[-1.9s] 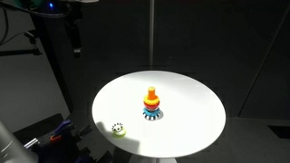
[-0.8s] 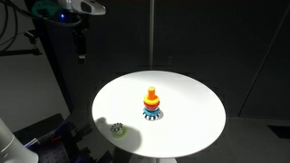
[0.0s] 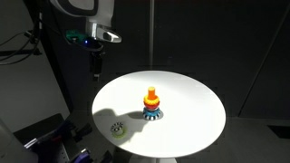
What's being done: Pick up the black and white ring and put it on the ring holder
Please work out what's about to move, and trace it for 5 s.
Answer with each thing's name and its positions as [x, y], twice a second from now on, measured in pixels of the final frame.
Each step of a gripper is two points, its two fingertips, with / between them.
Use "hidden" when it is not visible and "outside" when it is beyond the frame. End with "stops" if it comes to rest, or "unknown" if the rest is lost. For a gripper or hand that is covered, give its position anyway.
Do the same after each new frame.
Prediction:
gripper: [94, 81]/[92, 73] [102, 90]/[99, 83] [106, 95]/[102, 88] [106, 95]/[102, 88] [111, 97]/[107, 89] [115, 104]/[110, 96] [118, 113]/[113, 104] [120, 124]/[115, 115] [120, 128]/[115, 120] [120, 129]/[114, 122] [119, 130]/[114, 123]

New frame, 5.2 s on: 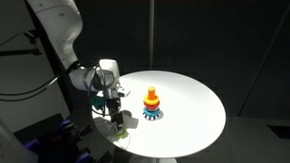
black and white striped ring: [117, 127] [117, 127] [118, 127] [119, 126] [121, 120] [125, 110] [127, 100] [131, 91] [140, 84] [147, 83] [149, 86]
gripper: [120, 130]/[114, 123] [120, 131]/[114, 124] [120, 132]/[114, 125] [120, 130]/[116, 125] [122, 124]/[119, 118] [126, 113]/[123, 108] [128, 102]/[126, 97] [131, 94]/[129, 90] [140, 88]/[139, 83] [147, 87]/[145, 82] [151, 89]/[149, 84]

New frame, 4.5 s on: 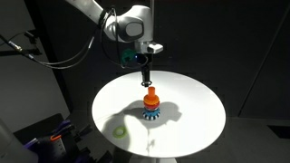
black and white striped ring: [146, 83] [149, 86] [151, 88] [151, 95] stops
gripper: [146, 87]/[145, 82] [150, 89]/[149, 83] [151, 92]/[150, 86] [149, 93]/[149, 87] [145, 94]/[143, 86] [137, 91]/[134, 84] [125, 86]/[120, 80] [116, 79]/[108, 73] [111, 71]/[102, 66] [107, 65]/[99, 59] [104, 62]/[96, 56]

